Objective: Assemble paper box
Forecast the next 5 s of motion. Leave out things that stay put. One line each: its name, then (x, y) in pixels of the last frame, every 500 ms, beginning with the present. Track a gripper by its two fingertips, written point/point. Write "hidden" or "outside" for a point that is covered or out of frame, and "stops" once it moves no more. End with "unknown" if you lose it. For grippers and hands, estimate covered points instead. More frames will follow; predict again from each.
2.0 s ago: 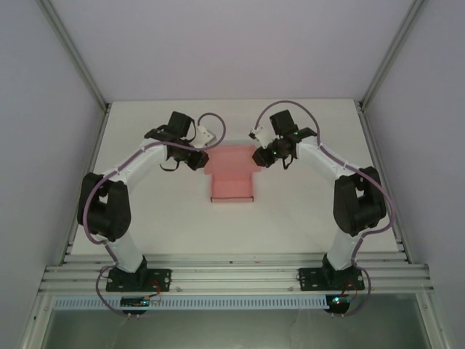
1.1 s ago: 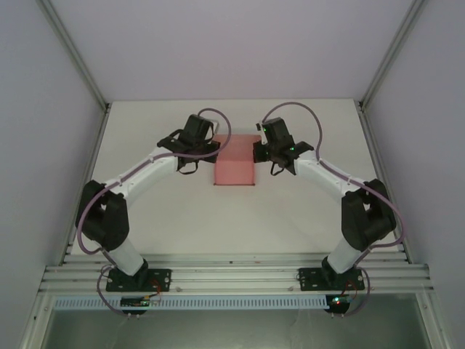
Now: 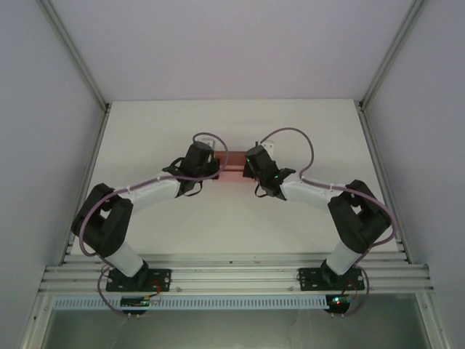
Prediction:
pink paper box: (232, 167) (233, 182) (232, 189) (231, 196) (231, 199) (232, 195) (233, 190) (233, 195) (233, 195) (234, 192) (234, 190)
robot's left gripper: (215, 161)/(216, 161) (211, 177)/(219, 178) (197, 181)/(220, 183) (188, 186)/(211, 180) (199, 196)/(217, 188) (203, 202)/(216, 196) (209, 194)/(216, 191) (213, 191)/(216, 190) (212, 191)/(213, 190) (212, 190)/(213, 189) (204, 181)/(216, 174)
robot's right gripper: (253, 160)/(253, 161) (254, 173)/(254, 173) (250, 180)/(252, 180) (248, 186)/(252, 186) (249, 193)/(253, 192) (254, 205)/(271, 200) (257, 192)/(280, 188) (259, 188)/(280, 189) (246, 187)/(263, 191) (236, 189)/(248, 195) (241, 183)/(247, 187)

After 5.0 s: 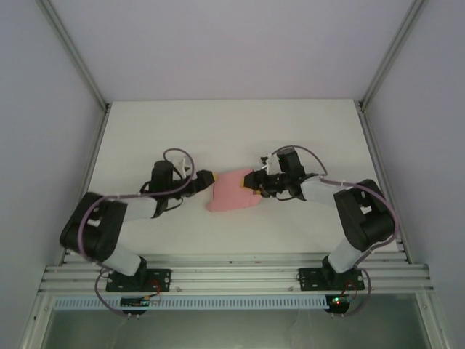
pink paper box: (234, 190) (245, 175) (246, 187) (246, 187) (246, 185) (245, 180) (237, 186) (235, 191) (232, 193) stops
robot's left gripper: (205, 181)/(216, 175) (211, 167)/(230, 182) (225, 171)/(238, 196) (232, 171)/(240, 195) (236, 179)/(239, 189) (232, 177)/(235, 187) (224, 185)/(226, 194) (223, 189)/(224, 198) stops
robot's right gripper: (241, 183)/(247, 187) (254, 170)/(258, 178) (255, 178)/(259, 188) (255, 178)/(259, 188) (256, 175)/(260, 188) (261, 162)/(270, 186) (273, 157)/(283, 168) (263, 176)/(274, 159) (253, 182)/(260, 169) (248, 176)/(251, 170) (249, 171)/(249, 171)

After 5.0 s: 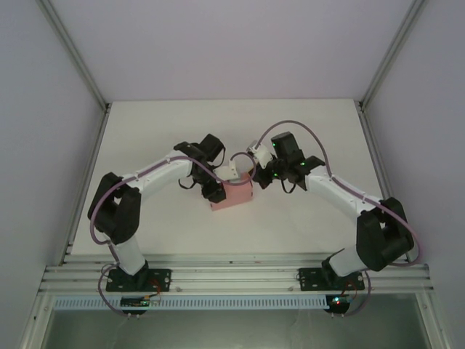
robot's left gripper: (220, 188)/(223, 196) (220, 187)/(223, 194) (221, 187)/(224, 194) (224, 170)/(233, 189) (212, 166)/(225, 188) (195, 162)/(210, 183) (202, 159)/(215, 180) (199, 157)/(213, 179) (186, 161)/(202, 177) (188, 169)/(202, 180) (192, 172)/(201, 178)
robot's right gripper: (249, 171)/(249, 171) (248, 170)/(248, 170) (249, 174)/(250, 174) (250, 181)/(250, 181) (250, 182)/(250, 182) (248, 180)/(250, 179) (244, 184)/(257, 176) (245, 179)/(250, 176) (249, 171)/(249, 171) (245, 169)/(246, 169) (245, 170)/(246, 170)

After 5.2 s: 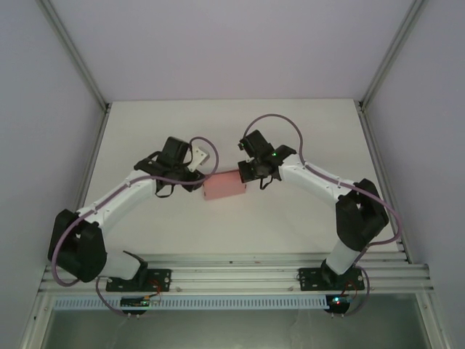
robot's left gripper: (194, 171)/(202, 176) (200, 172)/(200, 172) (203, 172)/(203, 172) (204, 171)/(204, 171) (205, 169)/(205, 169) (204, 181)/(204, 181) (205, 180)/(205, 180) (205, 179)/(205, 179) (202, 182)/(207, 182) (194, 169)/(208, 166) (207, 174)/(209, 173)
robot's right gripper: (245, 170)/(245, 170) (244, 171)/(245, 171) (246, 174)/(247, 173) (246, 174)/(247, 174) (246, 174)/(246, 173) (245, 173)/(245, 173) (231, 182)/(247, 177) (243, 165)/(257, 165) (243, 170)/(251, 171) stops

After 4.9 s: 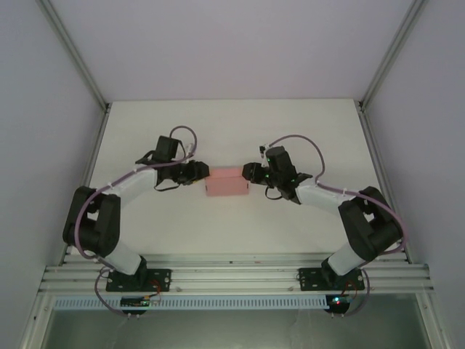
pink paper box: (227, 182) (228, 179) (228, 178) (228, 177) (228, 177) (227, 177) (230, 173) (235, 171) (239, 174) stops
robot's left gripper: (205, 175)/(211, 173) (208, 174)/(208, 173) (206, 171)/(211, 170) (195, 163)/(214, 158) (160, 160)/(185, 154) (154, 176)/(179, 169) (153, 177)/(178, 170) (152, 176)/(177, 169) (153, 177)/(178, 170) (154, 177)/(178, 170) (138, 175)/(164, 170)
robot's right gripper: (244, 170)/(249, 171) (247, 171)/(249, 171) (246, 167)/(250, 167) (241, 156)/(256, 159) (225, 169)/(235, 147) (224, 183)/(224, 160) (227, 181)/(227, 173) (235, 167)/(235, 157) (238, 180)/(237, 162) (239, 192)/(238, 167) (293, 149)/(322, 143)

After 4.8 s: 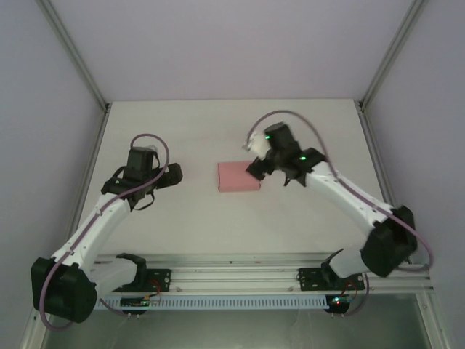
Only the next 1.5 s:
robot's left gripper: (149, 175)/(175, 169) (126, 185)/(152, 180) (125, 174)/(150, 169) (127, 166)/(152, 163)
robot's right gripper: (251, 164)/(268, 141) (315, 174)/(341, 178) (311, 165)/(336, 167) (311, 164)/(336, 165)

